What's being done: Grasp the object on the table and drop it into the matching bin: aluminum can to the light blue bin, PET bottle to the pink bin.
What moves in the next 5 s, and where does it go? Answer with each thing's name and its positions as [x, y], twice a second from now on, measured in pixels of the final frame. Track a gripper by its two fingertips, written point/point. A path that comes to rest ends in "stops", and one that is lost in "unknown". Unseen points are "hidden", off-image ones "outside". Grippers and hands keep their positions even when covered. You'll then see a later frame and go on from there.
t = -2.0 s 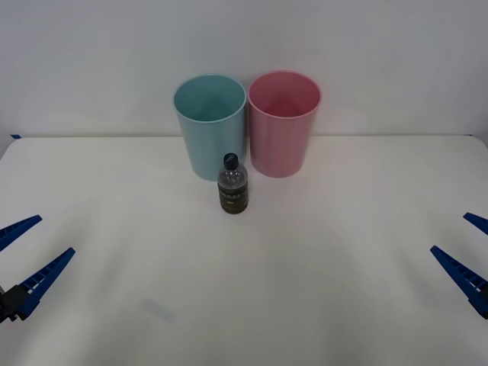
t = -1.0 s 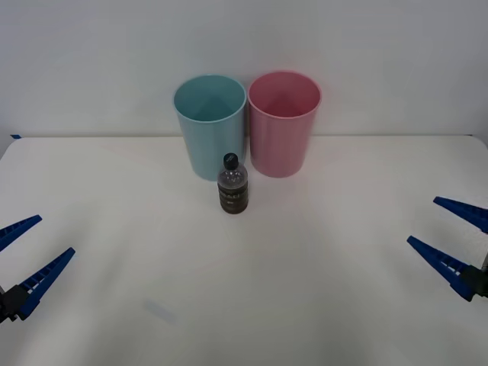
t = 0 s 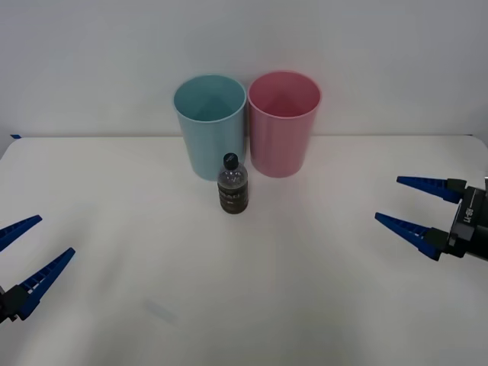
PET bottle of dark drink with black cap: [233, 185] [233, 185] [233, 185] [233, 185] [233, 185] [233, 185] [233, 185] [233, 185] [233, 185] [240, 184] [248, 183]
robot's right gripper: [380, 217]/[399, 184] [359, 205]/[381, 176] [314, 206]/[336, 176] [278, 203]/[304, 176] [255, 201]/[283, 175] [236, 204]/[265, 180] [219, 202]/[247, 178] [212, 195]/[241, 172] [216, 191]/[240, 173] [226, 183]/[233, 178] [235, 182]/[241, 177]

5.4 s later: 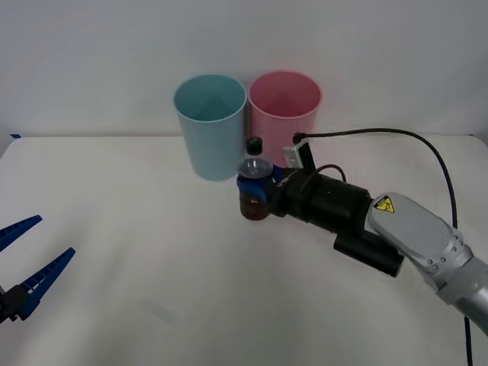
PET bottle of dark drink with black cap: [255, 181] [275, 157] [293, 122] [310, 81] [326, 41] [317, 35] [303, 35] [290, 37] [289, 74] [287, 110] [285, 142]
robot's right gripper: [243, 177]/[250, 172] [262, 152]/[269, 147] [293, 114]/[299, 110] [325, 69]/[332, 64] [317, 30]/[324, 26] [299, 23]/[306, 19] [283, 26]/[291, 23] [278, 28]/[286, 24] [266, 34]/[299, 18] [250, 39]/[284, 20] [272, 63]/[303, 39]

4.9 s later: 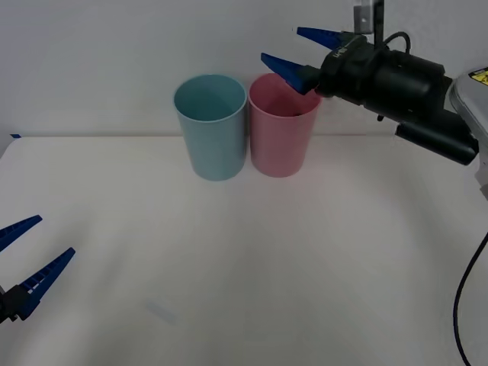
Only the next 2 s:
robot's right gripper: [267, 58]/[299, 34] [309, 113]/[336, 79] [353, 174]/[372, 133] [387, 230]/[402, 183] [406, 271]/[423, 223]

